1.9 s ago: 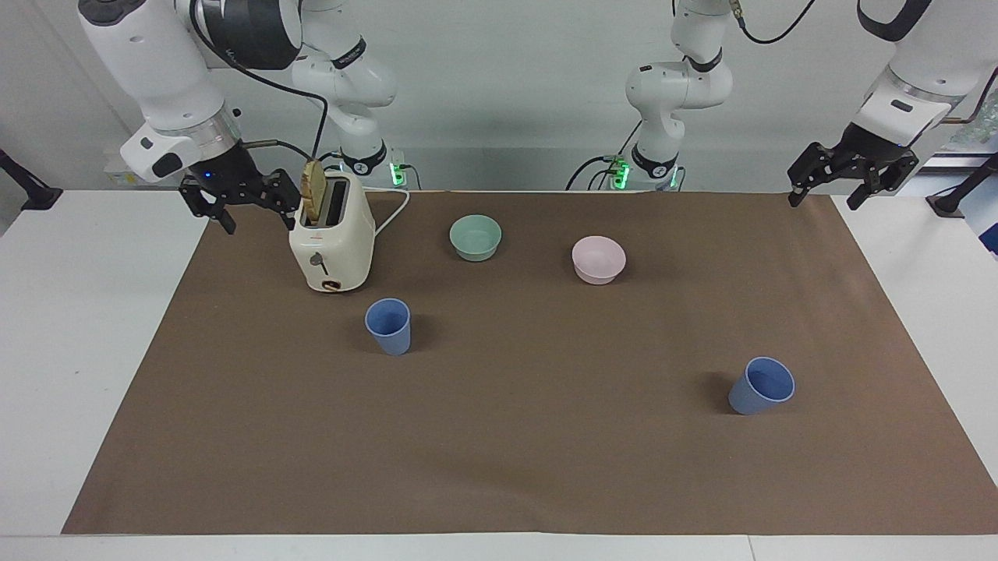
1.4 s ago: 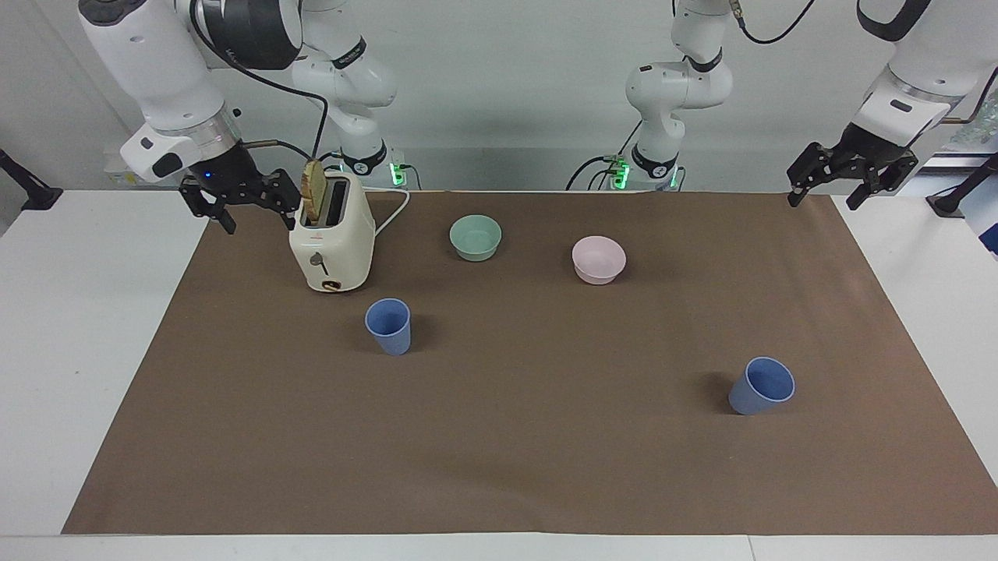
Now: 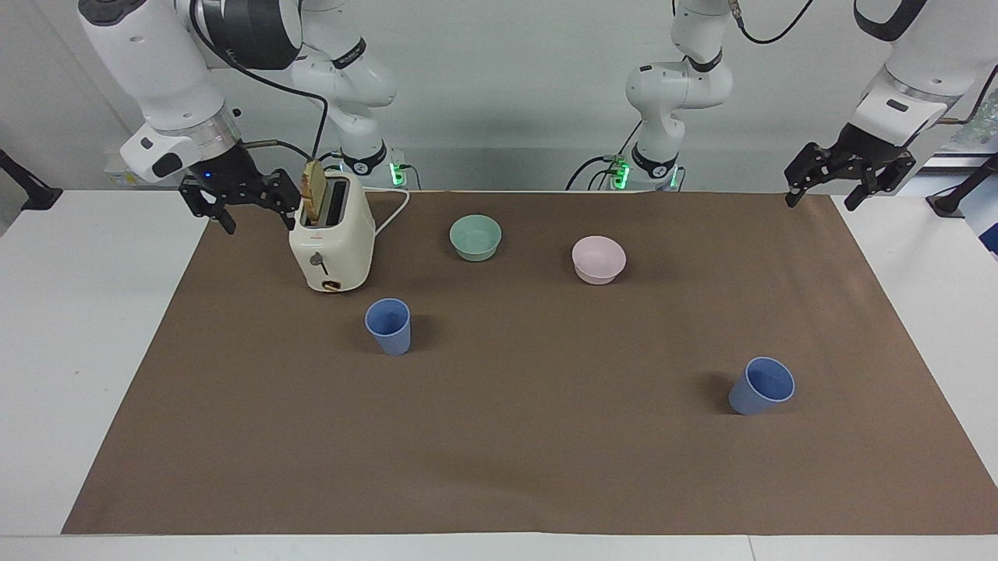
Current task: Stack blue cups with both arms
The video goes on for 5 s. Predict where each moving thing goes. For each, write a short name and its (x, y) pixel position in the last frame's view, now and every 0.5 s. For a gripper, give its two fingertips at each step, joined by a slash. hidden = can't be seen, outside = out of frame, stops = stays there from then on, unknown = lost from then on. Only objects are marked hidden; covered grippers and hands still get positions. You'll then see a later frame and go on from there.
blue cup: (763, 385) (763, 385) (763, 385) (763, 385) (763, 385) (699, 376) (620, 361) (561, 337) stops
robot's left gripper: (794, 203)/(849, 205) (799, 213)/(855, 215) (799, 287)/(854, 288) (792, 372)/(843, 371) (768, 389)/(808, 389) (764, 387)/(766, 388) (647, 369)/(649, 369) (569, 338)/(572, 339) (562, 331)/(597, 337) (629, 284)/(678, 288) (747, 242)/(802, 245)

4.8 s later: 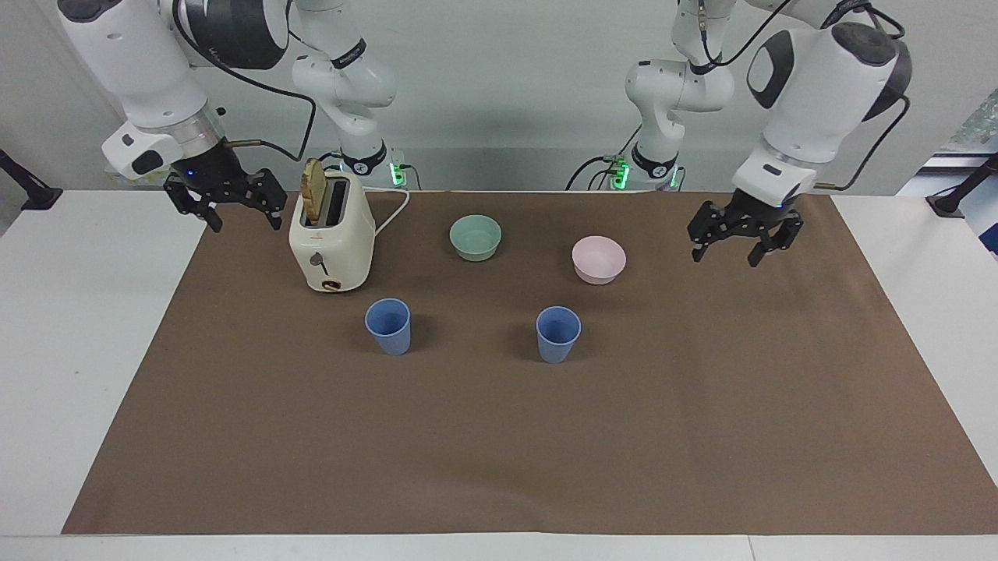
blue cup: (388, 326) (388, 326) (388, 326) (388, 326) (388, 326) (384, 327) (416, 323) (500, 304) (544, 295) (557, 306) (560, 323)
robot's left gripper: (698, 259)/(750, 263) (779, 218)/(835, 220) (783, 214)/(840, 215) (776, 227)/(830, 227) (777, 225)/(831, 225) stops
robot's right gripper: (221, 228)/(276, 227) (263, 268)/(313, 265) (287, 295)/(335, 292) (322, 315)/(368, 311) (342, 333)/(378, 330) (362, 332)/(364, 332) (391, 326)/(394, 326) (486, 303)/(488, 303) (532, 296)/(535, 297) (536, 308)/(538, 308) (530, 309)/(551, 311)

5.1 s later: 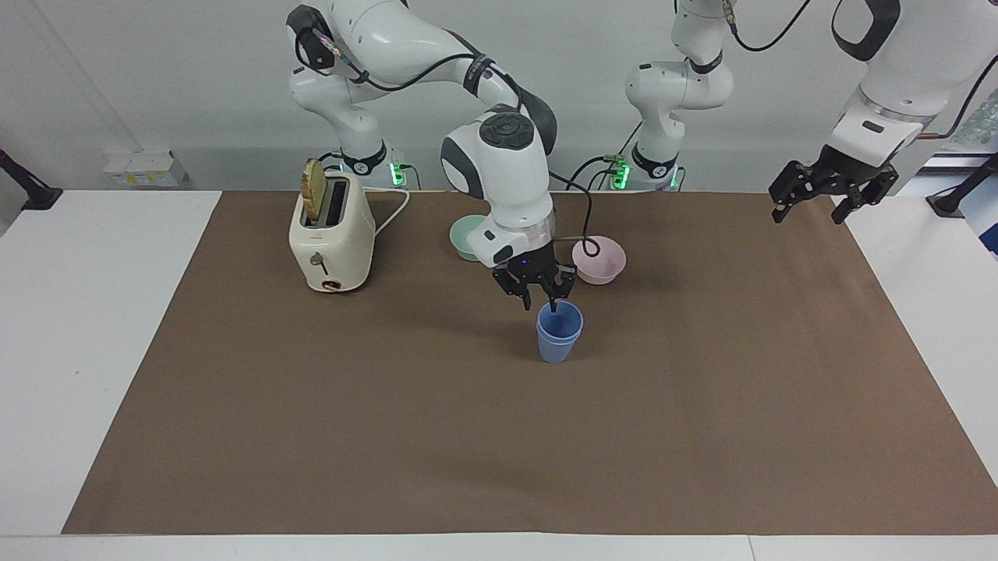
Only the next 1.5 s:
robot's right gripper: (523, 309)/(555, 311) (446, 294)/(497, 300) (309, 241)/(367, 243) (212, 218)/(273, 219)

